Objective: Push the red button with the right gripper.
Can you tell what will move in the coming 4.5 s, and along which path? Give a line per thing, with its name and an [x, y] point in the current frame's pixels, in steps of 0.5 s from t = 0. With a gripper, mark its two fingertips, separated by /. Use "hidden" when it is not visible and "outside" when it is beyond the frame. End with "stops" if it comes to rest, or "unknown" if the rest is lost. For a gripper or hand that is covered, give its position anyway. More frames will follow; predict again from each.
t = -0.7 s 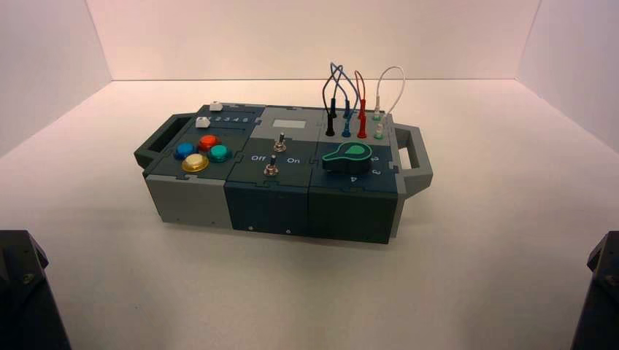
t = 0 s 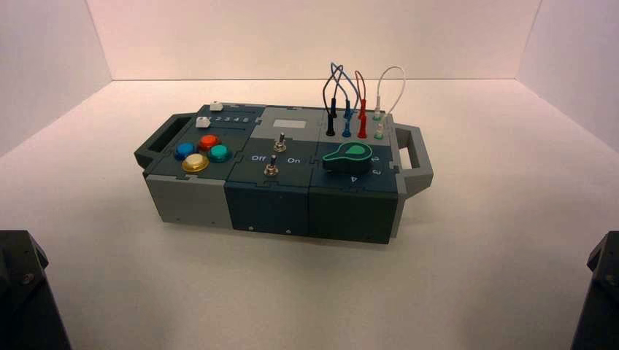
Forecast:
robot's left gripper: outside outside [100, 22]/[101, 22] [96, 41]/[96, 41] [65, 30]/[65, 30] [63, 35]/[63, 35] [65, 36]/[65, 36] [63, 36]/[64, 36] [64, 35]/[64, 35] [67, 40]/[67, 40]
robot's right gripper: outside outside outside outside [300, 30]/[300, 30] [238, 59]/[238, 59] [218, 91]/[219, 91] [201, 111]/[201, 111] [196, 129]/[196, 129] [195, 141]/[196, 141]

